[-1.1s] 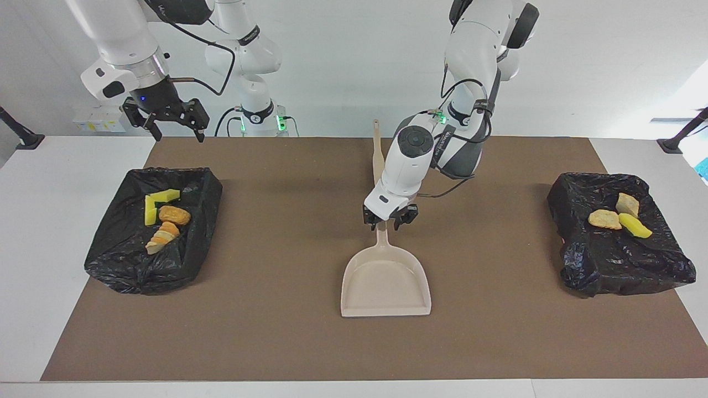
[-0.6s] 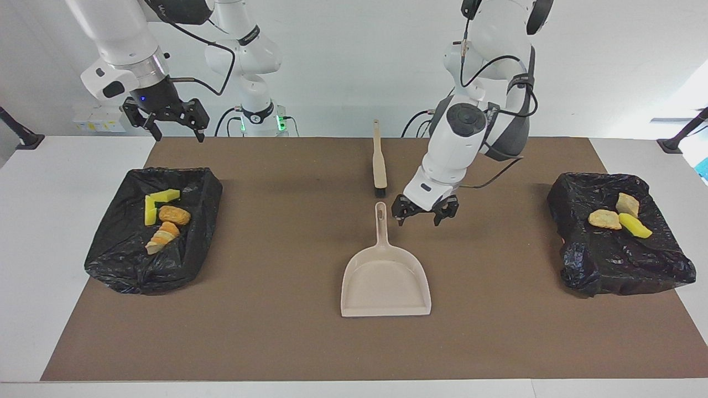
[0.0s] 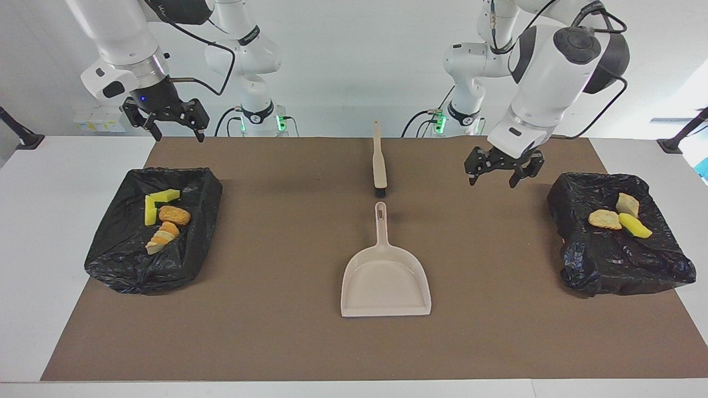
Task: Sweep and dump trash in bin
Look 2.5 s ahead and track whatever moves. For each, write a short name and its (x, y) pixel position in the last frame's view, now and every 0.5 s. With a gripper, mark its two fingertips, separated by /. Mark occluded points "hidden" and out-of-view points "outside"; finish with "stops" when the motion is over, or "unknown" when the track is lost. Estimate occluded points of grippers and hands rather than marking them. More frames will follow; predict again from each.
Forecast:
robot's left gripper: (472, 184)/(508, 186) (497, 142)/(536, 143) (515, 136)/(554, 139) (537, 129)/(576, 132) (537, 125)/(577, 129) (547, 123)/(588, 127)

